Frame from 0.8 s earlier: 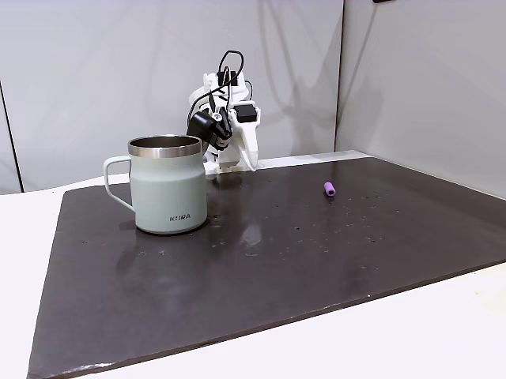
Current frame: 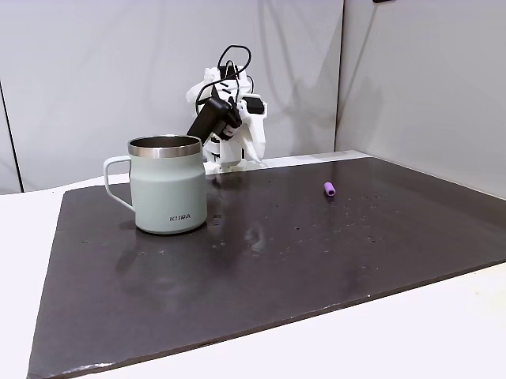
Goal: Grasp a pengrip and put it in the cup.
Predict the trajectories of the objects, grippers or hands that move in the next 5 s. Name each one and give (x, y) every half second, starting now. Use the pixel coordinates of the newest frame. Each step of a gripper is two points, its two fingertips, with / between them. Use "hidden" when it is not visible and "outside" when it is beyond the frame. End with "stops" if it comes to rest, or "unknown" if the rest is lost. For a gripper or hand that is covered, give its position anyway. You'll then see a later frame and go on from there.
purple pen grip: (330, 189) (330, 189) (330, 189) (330, 189) (330, 189) (329, 188) (328, 188) (327, 187) (278, 152) (212, 117) (170, 97)
white robot gripper: (258, 163)/(261, 161) (279, 134)/(283, 132) (300, 106)/(305, 103) (306, 141)/(321, 141) (312, 175)/(337, 178) (316, 185)/(337, 187) (319, 188)/(334, 189) (322, 192)/(331, 190) (275, 155)/(283, 155) (211, 120)/(219, 119) (171, 103)/(177, 101)

